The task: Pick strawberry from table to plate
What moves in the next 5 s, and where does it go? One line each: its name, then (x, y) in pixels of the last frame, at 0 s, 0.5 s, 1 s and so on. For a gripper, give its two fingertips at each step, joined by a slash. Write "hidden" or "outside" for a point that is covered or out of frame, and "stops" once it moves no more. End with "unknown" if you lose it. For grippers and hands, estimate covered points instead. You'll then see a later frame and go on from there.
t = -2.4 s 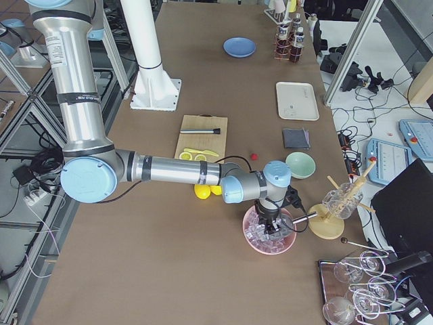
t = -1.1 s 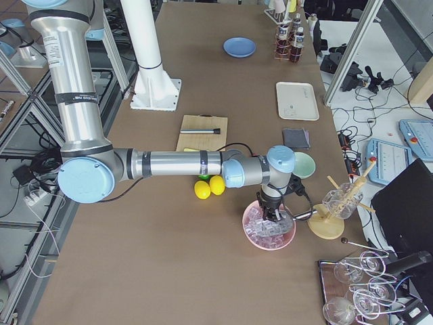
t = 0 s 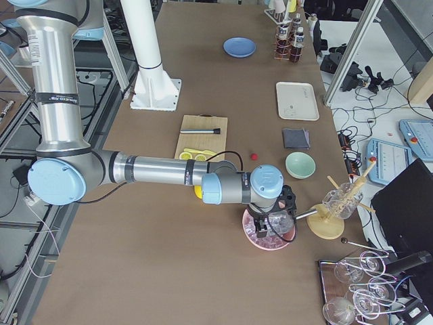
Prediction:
robot's left gripper: (241, 1)/(240, 6) (241, 1)/(240, 6) (242, 0)/(241, 5) (245, 4)/(244, 8) (249, 22)/(248, 26) (248, 32)/(247, 37) (246, 35)/(245, 38) (243, 38)/(242, 41) (242, 39)/(241, 42) stops
robot's right gripper: (253, 207)/(258, 231) (248, 211)/(252, 236) (249, 212)/(253, 236) (249, 207)/(254, 230) (248, 204)/(253, 227) (249, 202)/(254, 225) (248, 202)/(253, 226) (247, 203)/(252, 227) (247, 203)/(252, 226) (246, 200)/(250, 223) (248, 187)/(252, 209)

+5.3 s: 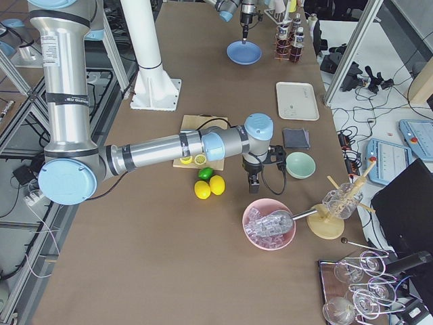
red strawberry: hidden hidden (254, 156) (254, 156) (254, 156) (254, 156) (254, 151) (249, 134) (235, 110) (226, 95) (225, 93)
blue plate: (244, 53) (238, 64) (233, 76) (229, 83) (228, 86) (227, 90) stops
robot's left gripper: (243, 46)/(243, 46) (237, 61)/(237, 61) (231, 72)/(231, 72) (228, 76)/(228, 76) (226, 78)/(226, 78) (225, 78)/(225, 79) (226, 76)/(226, 79) (232, 69)/(233, 71) (242, 56)/(242, 58) (246, 45)/(245, 48) (246, 43)/(245, 46)
robot's right gripper: (249, 171)/(252, 191) (248, 151)/(251, 168) (251, 142)/(255, 157) (254, 145)/(257, 158) (252, 148)/(256, 160) (252, 151)/(255, 160) (253, 150)/(254, 155) (251, 130)/(252, 135) (235, 102)/(236, 107) (225, 91)/(224, 95) (225, 91)/(224, 95)

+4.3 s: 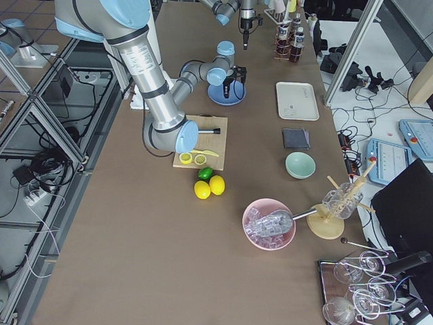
robot's left gripper: (245, 49)/(245, 51) (246, 43)/(245, 46) (246, 43)/(245, 46) (246, 43)/(245, 46) (249, 38)/(248, 41) (255, 15)/(253, 19) outside outside outside stops
robot's right gripper: (227, 93)/(226, 98) (225, 91)/(224, 95) (226, 90)/(225, 94) (226, 89)/(226, 95) (235, 85)/(234, 97) (252, 104)/(255, 118) (256, 152)/(264, 170) (255, 207)/(263, 231) (255, 216)/(262, 241) stops

